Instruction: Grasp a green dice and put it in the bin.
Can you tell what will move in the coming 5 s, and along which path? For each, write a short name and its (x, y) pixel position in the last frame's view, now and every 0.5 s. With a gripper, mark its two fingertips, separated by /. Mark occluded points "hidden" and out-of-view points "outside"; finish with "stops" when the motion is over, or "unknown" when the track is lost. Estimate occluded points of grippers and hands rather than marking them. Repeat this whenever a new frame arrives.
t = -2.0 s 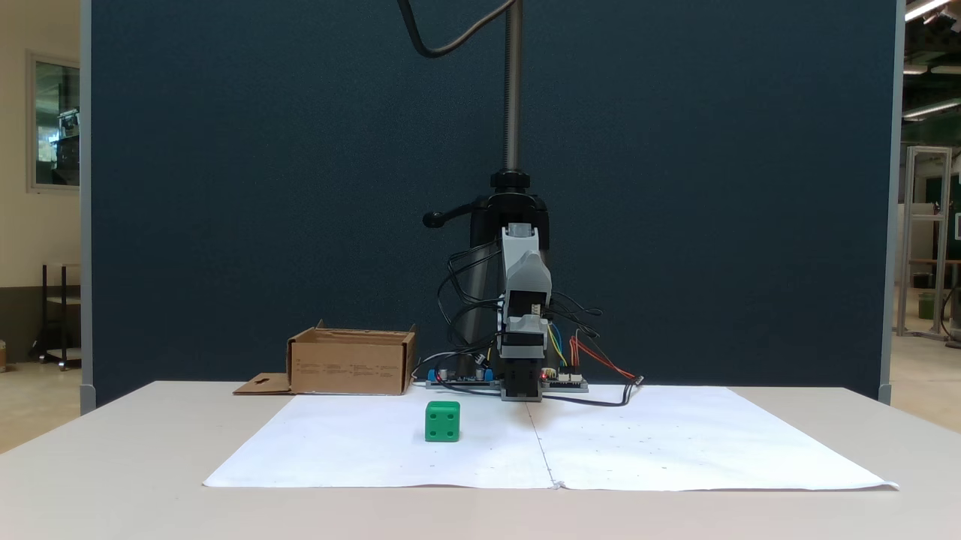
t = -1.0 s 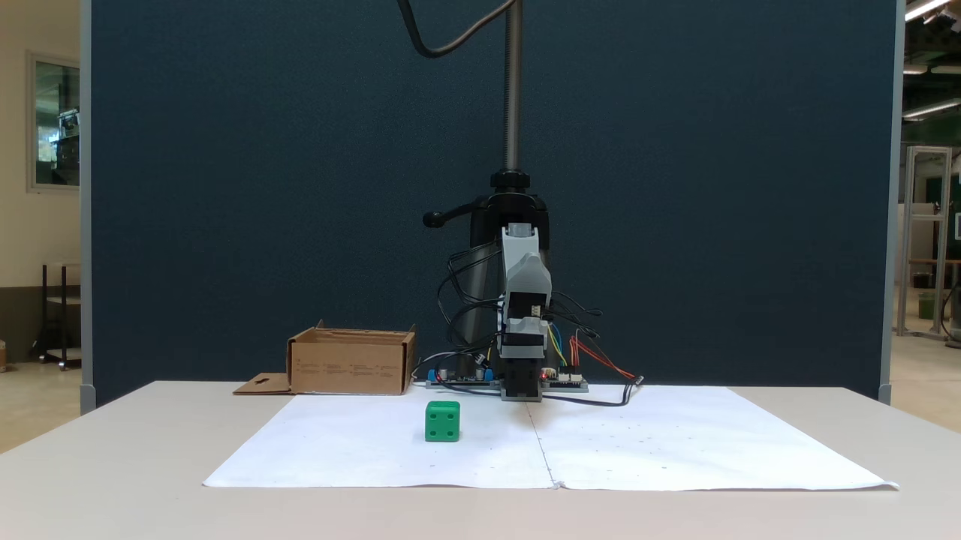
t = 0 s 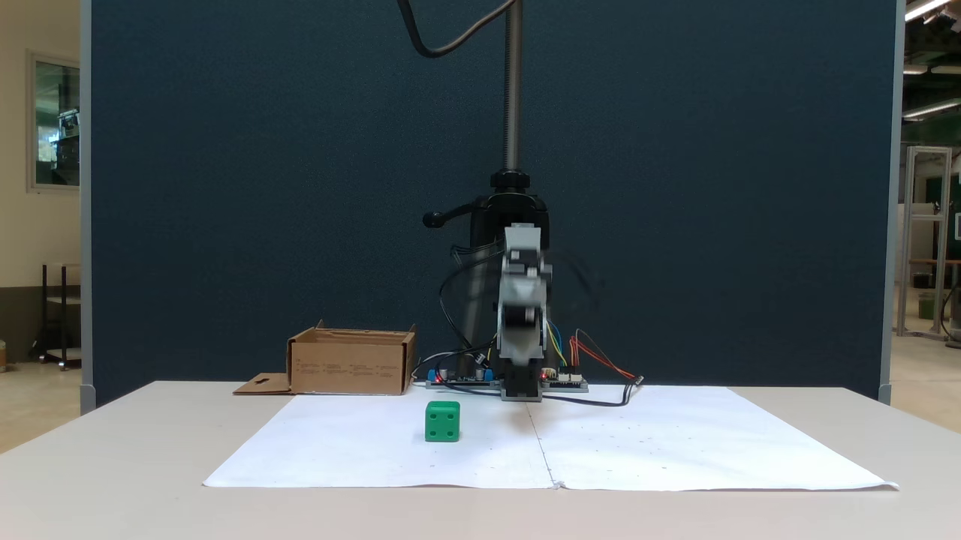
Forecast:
gripper: (529, 295)/(525, 342) (533, 321)/(528, 347) (527, 312)/(516, 325) (511, 315)/(499, 322) (494, 329)/(486, 331) (476, 328)/(475, 331) (455, 341)/(464, 340) (424, 357)/(440, 353) (421, 365)/(435, 358) (428, 378)/(440, 367) (439, 391)/(448, 379)

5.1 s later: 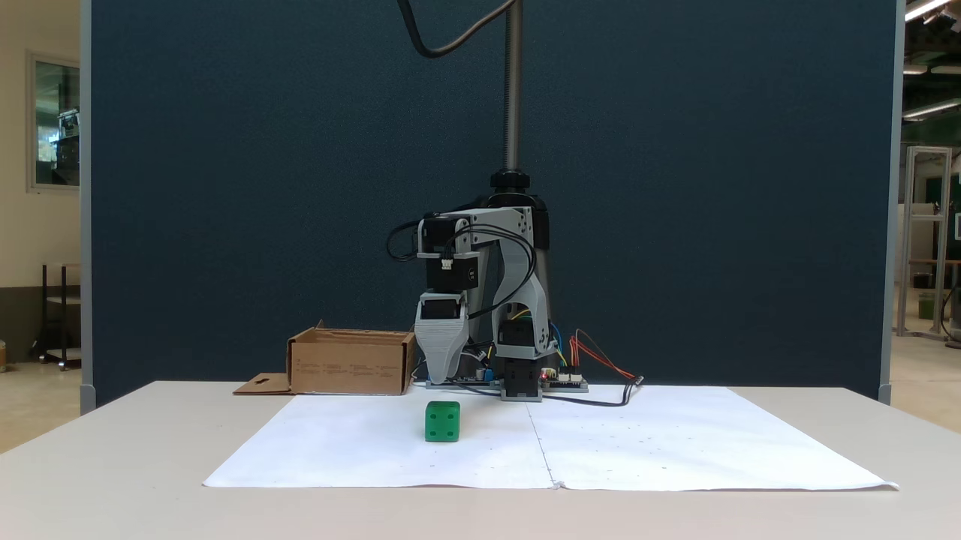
green dice: (441, 422) (441, 422) (441, 422) (441, 422) (441, 422) (441, 422) (441, 422) (442, 422) (442, 419) (459, 376) (438, 329)
gripper: (438, 391)/(447, 379) (438, 392)/(447, 381) (437, 394)/(445, 384) (438, 407)/(446, 396) (436, 427)/(444, 413) (435, 435)/(443, 420) (436, 439)/(444, 424) (434, 448)/(440, 436) (435, 448)/(439, 442) (452, 390)/(454, 389) (444, 340)/(448, 344)

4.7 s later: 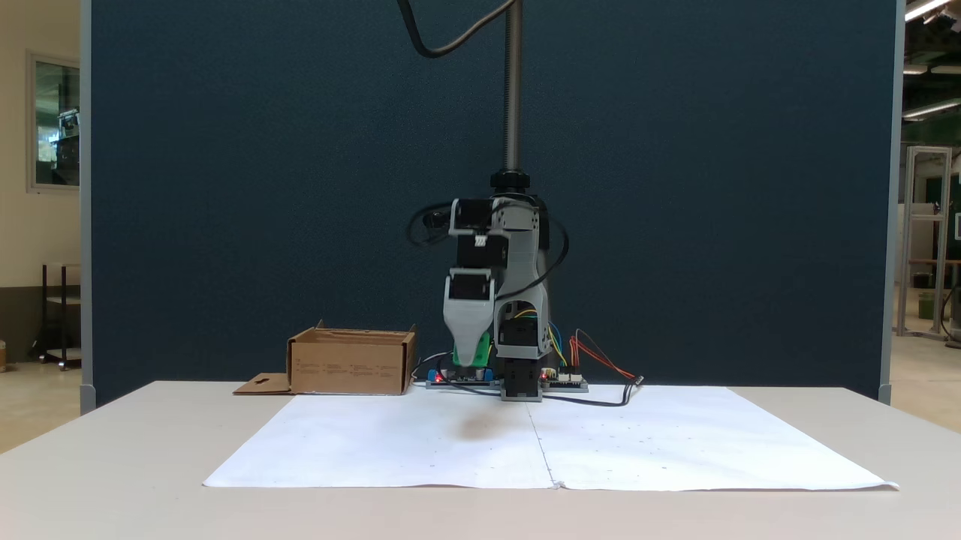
green dice: (471, 348) (416, 316) (357, 303) (347, 318) (348, 318) hidden hidden hidden hidden hidden hidden
gripper: (466, 364)/(467, 365) (390, 327)/(401, 332) (324, 315)/(345, 320) (322, 331)/(342, 335) (322, 331)/(344, 336) (294, 303)/(335, 316) (356, 217)/(383, 260) (492, 271)/(497, 311) (531, 279)/(529, 324) stops

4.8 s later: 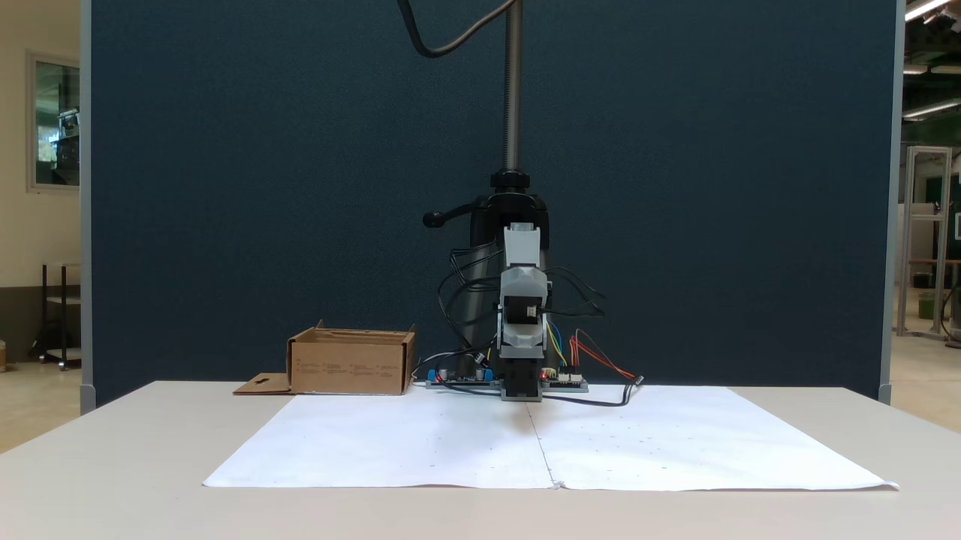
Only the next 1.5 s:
gripper: (530, 270)/(528, 320) (529, 274)/(528, 323) (529, 237)/(528, 283) (538, 237)/(538, 283)

